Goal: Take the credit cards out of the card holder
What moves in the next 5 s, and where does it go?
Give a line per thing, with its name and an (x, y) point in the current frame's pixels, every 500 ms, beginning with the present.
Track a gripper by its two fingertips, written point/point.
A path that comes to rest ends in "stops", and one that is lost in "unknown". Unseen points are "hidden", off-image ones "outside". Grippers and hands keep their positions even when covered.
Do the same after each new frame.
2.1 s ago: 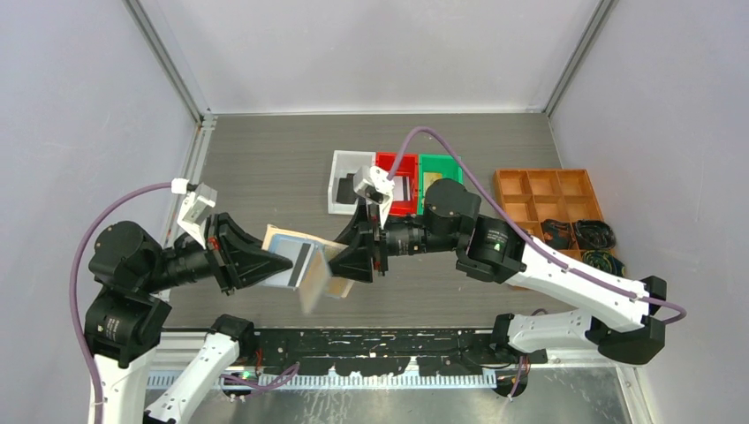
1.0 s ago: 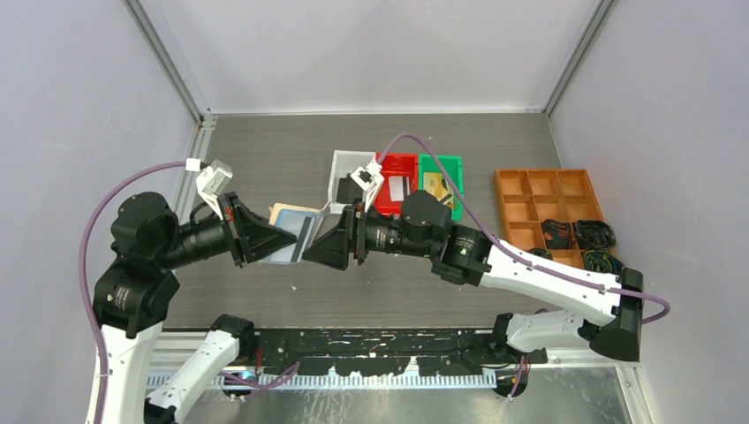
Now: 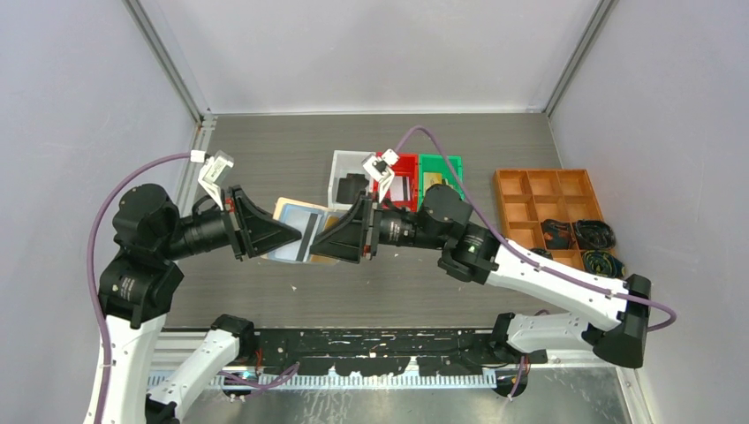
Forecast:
tan card holder with blue sleeves: (308, 232) (306, 231) (307, 231) (308, 232) (308, 231) (307, 230) (296, 223) (290, 228) (290, 237) (291, 238) (294, 244)
silver card with black stripe: (301, 234) (301, 233) (306, 234) (313, 235) (318, 235) (327, 236) (366, 206) (388, 186) (401, 182) (401, 188) (398, 190)
gold credit card: (328, 238) (327, 239) (329, 240) hidden (335, 239) hidden (317, 220) (315, 226) (316, 237) (317, 238) (319, 245)
robot's left gripper: (300, 229)/(301, 230) (302, 226)/(302, 227) (303, 229)/(303, 232) (304, 229)/(304, 230) (303, 227)/(303, 228) (301, 227)/(301, 228) (292, 221)/(293, 223) (284, 228)/(285, 230) (284, 237)/(285, 240) stops
robot's right gripper: (310, 247)/(313, 239) (306, 241)/(307, 237) (315, 240)/(315, 239) (323, 242)/(323, 241) (325, 239)/(324, 237) (333, 236)/(333, 236) (379, 209)/(379, 209) (396, 177)/(396, 177) (400, 178)/(401, 178) (395, 182)/(408, 182) (389, 145)/(413, 144)

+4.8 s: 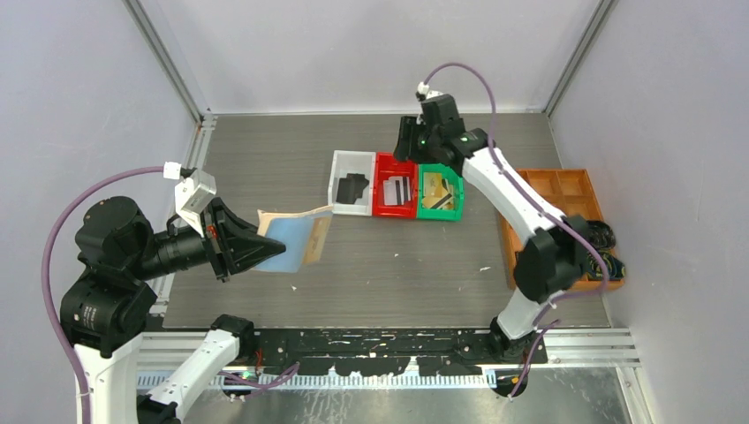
tan card holder with blue sleeves: (291, 239) (298, 254) (300, 268) (302, 273) (301, 246) (297, 244) (293, 253) (292, 268) (294, 270) (310, 202) (308, 197)
gold credit card: (317, 239) (323, 257) (325, 275) (328, 281) (322, 265) (314, 265) (306, 271) (302, 281) (304, 285) hidden (286, 213)
robot's left gripper: (285, 240)/(286, 242) (290, 254)/(291, 257) (295, 267)/(295, 269) (295, 272)/(294, 274) (286, 243)/(294, 276) (280, 246)/(282, 249) (280, 257)/(280, 258) (280, 265)/(281, 266) (275, 252)/(287, 286) (270, 226)/(291, 251) (278, 218)/(293, 238)
robot's right gripper: (395, 156)/(413, 157) (371, 183)/(379, 159) (333, 272)/(323, 238) (304, 277)/(301, 268) (297, 248)/(298, 245) (293, 232)/(293, 230) (297, 246)/(298, 237) (299, 289)/(300, 265) (298, 271)/(298, 269) (306, 215)/(306, 213) (313, 208)/(313, 207)

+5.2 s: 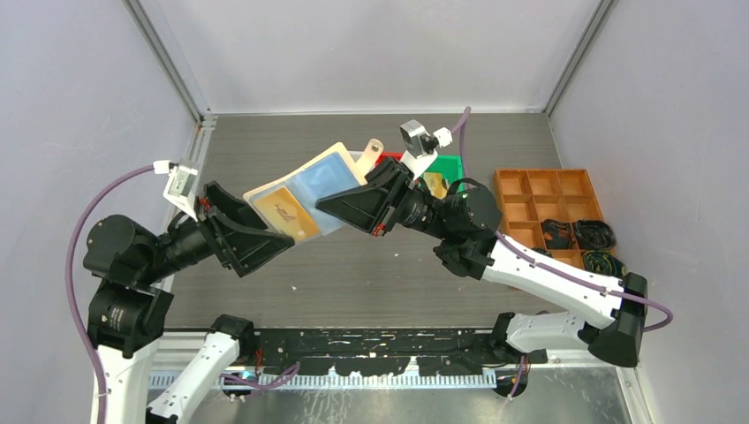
tan card holder with blue sleeves: (307, 196) (295, 197) (297, 212) (308, 251) (301, 265) (303, 266) (318, 261) (315, 262) (311, 240) (307, 214) (306, 199)
gold credit card: (286, 213) (277, 211) (279, 220) (291, 252) (288, 264) (285, 263) (301, 257) (299, 260) (299, 239) (299, 212) (298, 198)
robot's left gripper: (285, 214)/(293, 235) (287, 218)/(287, 234) (280, 222)/(281, 225) (282, 262)/(283, 265) (280, 268)/(280, 271) (281, 262)/(284, 291) (298, 260)/(299, 266) (304, 256)/(304, 259) (301, 236)/(302, 237) (300, 208)/(302, 208) (298, 191)/(299, 191)
robot's right gripper: (316, 200)/(316, 198) (305, 189)/(304, 188) (321, 199)/(326, 187) (330, 219)/(348, 181) (308, 281)/(309, 238) (288, 260)/(288, 256) (302, 259)/(302, 254) (302, 262)/(302, 257) (326, 213)/(335, 193) (317, 218)/(321, 216) (313, 216)/(314, 216)

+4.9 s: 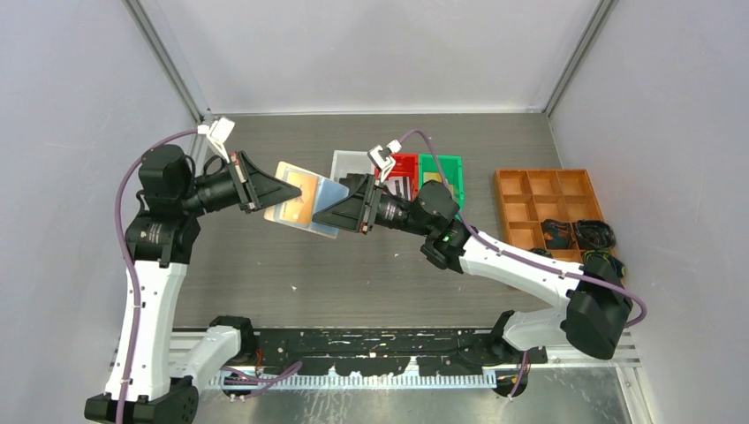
tan card holder with blue sleeves: (308, 200) (300, 196) (301, 198) (303, 200) (302, 201) (298, 202) (297, 206) (295, 203) (293, 205) (293, 214) (304, 247)
gold credit card: (298, 198) (295, 197) (296, 197) (297, 198) (296, 198) (294, 198) (293, 201) (309, 204) (377, 187) (433, 187) (441, 190)
robot's left gripper: (298, 191)/(299, 191) (295, 190)/(296, 190) (292, 195)/(295, 194) (299, 201)/(300, 201) (299, 200)/(299, 200) (293, 199)/(294, 200) (293, 199)/(294, 199) (294, 196)/(295, 196) (289, 191)/(291, 192) (290, 211)/(292, 212) (293, 218)/(295, 219)
robot's right gripper: (313, 216)/(314, 216) (304, 210)/(303, 212) (300, 210)/(299, 210) (304, 207)/(304, 207) (314, 209)/(313, 209) (309, 202)/(306, 203) (298, 206)/(298, 206) (308, 215)/(308, 215) (366, 200)/(366, 200) (438, 190)/(438, 190) (442, 188)/(443, 188)

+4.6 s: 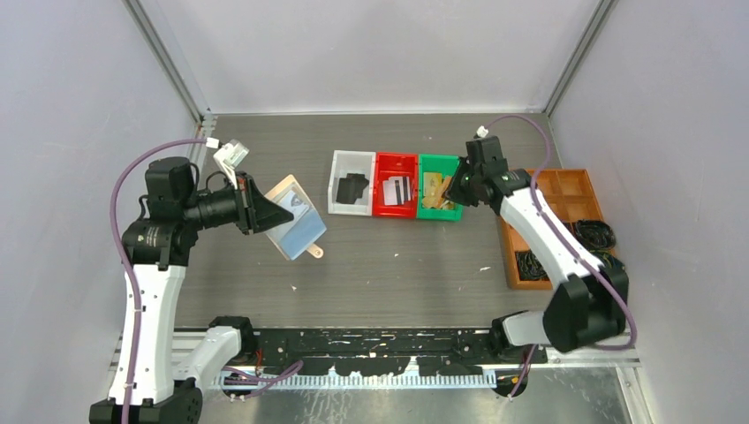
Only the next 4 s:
tan card holder with blue sleeves: (294, 218) (309, 258) (322, 282) (333, 294) stops
robot's left gripper: (291, 213)/(292, 214) (297, 226)/(299, 227) (312, 244)/(315, 248) (289, 227)/(308, 246) (252, 215)/(281, 221) (247, 212)/(276, 213) (248, 210)/(279, 210) stops
robot's right gripper: (446, 196)/(446, 196) (436, 186)/(437, 186) (431, 183)/(441, 185) (424, 161)/(457, 169) (474, 204)/(507, 217) (496, 197)/(526, 215) (500, 206)/(529, 221) (492, 204)/(522, 217) (491, 204)/(521, 216)

